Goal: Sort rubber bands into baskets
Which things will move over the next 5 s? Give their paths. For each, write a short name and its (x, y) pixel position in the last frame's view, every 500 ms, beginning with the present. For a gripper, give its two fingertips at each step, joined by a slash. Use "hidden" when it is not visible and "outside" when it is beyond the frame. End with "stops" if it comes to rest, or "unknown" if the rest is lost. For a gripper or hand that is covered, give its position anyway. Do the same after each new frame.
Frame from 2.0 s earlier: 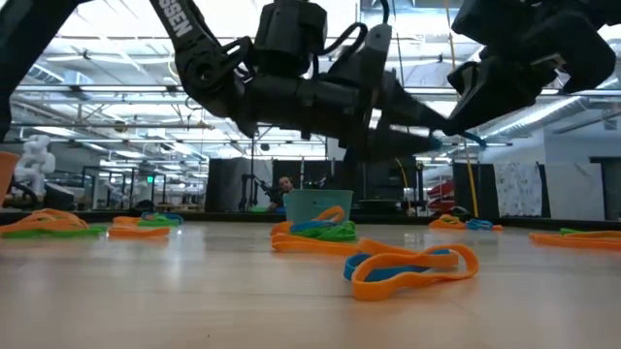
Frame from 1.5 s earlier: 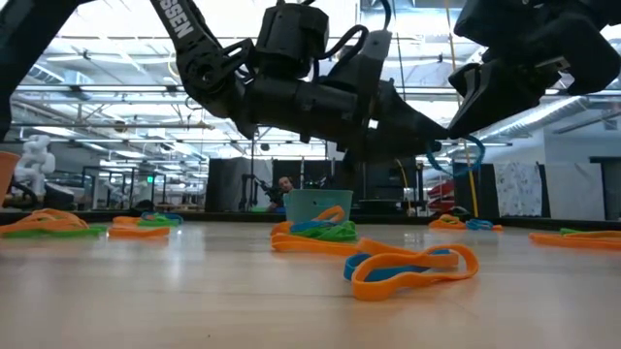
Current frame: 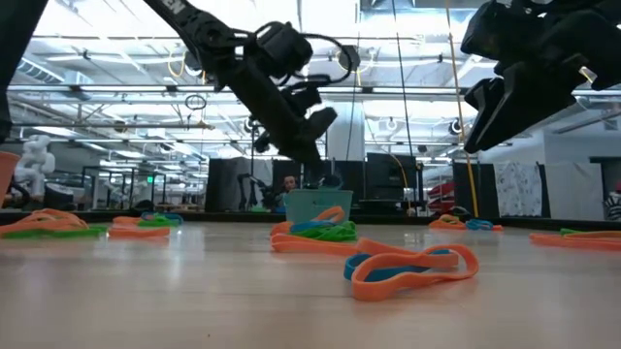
blue rubber band: (312, 228) (312, 228) (312, 228) (312, 228) (312, 228) (312, 227) (308, 220) (304, 196) (303, 181) (298, 206) (296, 211)
green rubber band: (326, 233) (326, 233) (326, 233) (326, 233) (326, 233) (327, 233) (326, 231) (321, 217) (319, 204) (317, 223) (316, 228)
orange rubber band: (308, 222) (308, 222) (308, 222) (308, 222) (308, 223) (307, 223) (303, 220) (300, 220) (302, 223) (299, 229) (293, 230)
robot's left gripper: (322, 168)/(322, 168) (312, 176)/(316, 176) (305, 160)/(315, 160) (266, 139)/(271, 134) (319, 188)/(313, 191) (307, 235)/(300, 244) (306, 237)/(303, 241) (314, 192)/(314, 192) (317, 150)/(317, 150) (310, 214)/(309, 215) (311, 219)/(309, 220)
robot's right gripper: (479, 148)/(467, 151) (479, 148)/(467, 151) (480, 148)/(468, 151) (475, 144)/(463, 147) (467, 135)/(456, 140) stops

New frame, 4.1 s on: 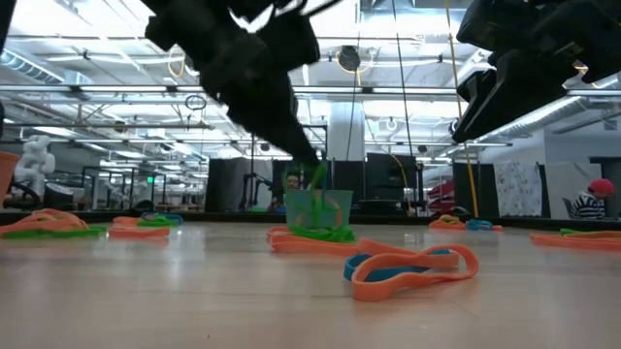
blue rubber band: (302, 181) (297, 212) (296, 211) (310, 182) (324, 121) (314, 134) (313, 174) (314, 190) hidden hidden hidden
green rubber band: (318, 204) (316, 228) (316, 228) (320, 221) (332, 228) stops
orange rubber band: (302, 223) (298, 231) (292, 230) (288, 230) stops
robot's left gripper: (315, 167)/(315, 167) (312, 217)/(310, 219) (310, 219)/(309, 220) (321, 180)/(321, 180) (335, 118)/(335, 118) (329, 125)/(329, 125) (321, 168)/(321, 168) (321, 172)/(325, 172) (306, 93)/(306, 81) (409, 70)/(406, 52) (401, 214)/(408, 212)
robot's right gripper: (467, 136)/(455, 140) (466, 136)/(455, 140) (467, 136)/(456, 140) (467, 136)/(456, 141) (469, 139)/(458, 142) (469, 139)/(458, 142) (471, 141)/(459, 144) (471, 141)/(459, 144) (464, 133)/(453, 137) (462, 130)/(451, 135) (459, 126)/(449, 133)

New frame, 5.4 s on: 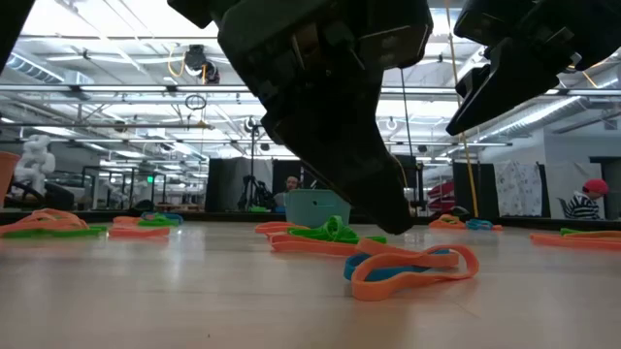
blue rubber band: (396, 266) (387, 266) (387, 262) (387, 261) (389, 262) (391, 263) (392, 263) (395, 263) (390, 260) (403, 132) (378, 153)
orange rubber band: (414, 272) (414, 272) (411, 271) (400, 270) (400, 270) (401, 270) (401, 270) (403, 270) (401, 270) stops
orange rubber band: (408, 255) (403, 253) (387, 247) (391, 244) (398, 245) (405, 247) (407, 248) (411, 249) (399, 251) (409, 123) (374, 146)
robot's left gripper: (396, 227)/(402, 227) (396, 259)/(401, 264) (378, 269)/(381, 277) (394, 251)/(394, 251) (361, 207)/(360, 207) (318, 224)/(316, 224) (331, 243)/(328, 246) (339, 267)/(336, 274) (330, 268)/(329, 270) (343, 108)/(343, 108) (327, 120)/(327, 120)

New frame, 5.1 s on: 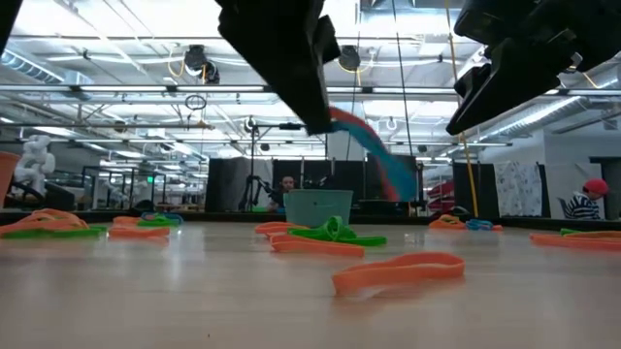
blue rubber band: (374, 157) (336, 233) (330, 250) (331, 250) (335, 252) (323, 143) (305, 142) (306, 190) hidden hidden hidden
orange rubber band: (367, 150) (351, 228) (322, 251) stops
robot's left gripper: (319, 134)/(319, 133) (292, 190)/(282, 191) (288, 193)/(269, 194) (288, 235)/(271, 241) (289, 259)/(273, 269) (296, 137)/(296, 137) (293, 131)/(293, 131) (299, 182)/(299, 182) (301, 179)/(301, 183) (258, 143)/(259, 144) (186, 181)/(189, 183)

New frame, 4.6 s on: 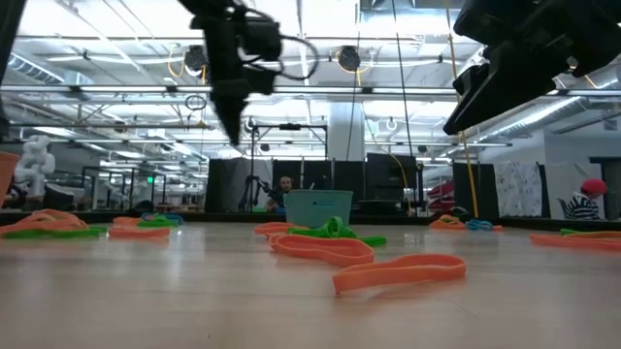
blue rubber band: (162, 219) (162, 219) (162, 219) (162, 219) (160, 218) (203, 193) (258, 161) (295, 154) (308, 182) hidden hidden
robot's left gripper: (234, 145)/(235, 145) (184, 185)/(187, 187) (171, 212)/(174, 215) (175, 214)/(178, 217) (172, 218)/(175, 222) (175, 214)/(175, 214) (230, 168)/(230, 168) (308, 155)/(308, 155) (315, 173)/(317, 173) (315, 168)/(321, 166) (346, 129)/(353, 125)
robot's right gripper: (456, 127)/(446, 132) (455, 125)/(444, 130) (455, 126)/(444, 130) (455, 126)/(445, 130) (456, 127)/(445, 131) (456, 127)/(446, 131) (456, 127)/(446, 132) (455, 126)/(445, 131) (454, 126)/(444, 131) (454, 125)/(444, 130) (444, 124)/(442, 126)

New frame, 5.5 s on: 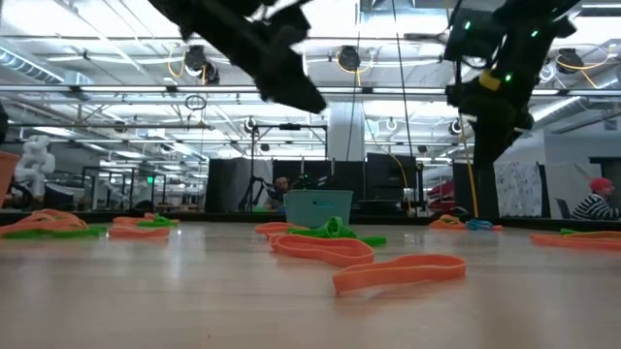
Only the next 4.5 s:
blue rubber band: (479, 225) (479, 225) (479, 225) (479, 225) (479, 226) (477, 226) (470, 225) (468, 226) (464, 222) (461, 215)
robot's left gripper: (320, 111)/(325, 107) (265, 98)/(270, 92) (269, 93)/(273, 85) (271, 89)/(275, 83) (271, 90)/(274, 84) (271, 90)/(274, 84) (271, 90)/(274, 84) (271, 90)/(274, 84) (272, 90)/(275, 83) (277, 87)/(279, 80)
robot's right gripper: (477, 171)/(483, 170) (492, 203)/(499, 198) (487, 220)/(494, 215) (481, 224)/(488, 219) (480, 225)/(485, 222) (482, 231)/(487, 228) (459, 223)/(464, 222) (455, 231)/(461, 229) (467, 230)/(467, 230) (430, 174)/(430, 174)

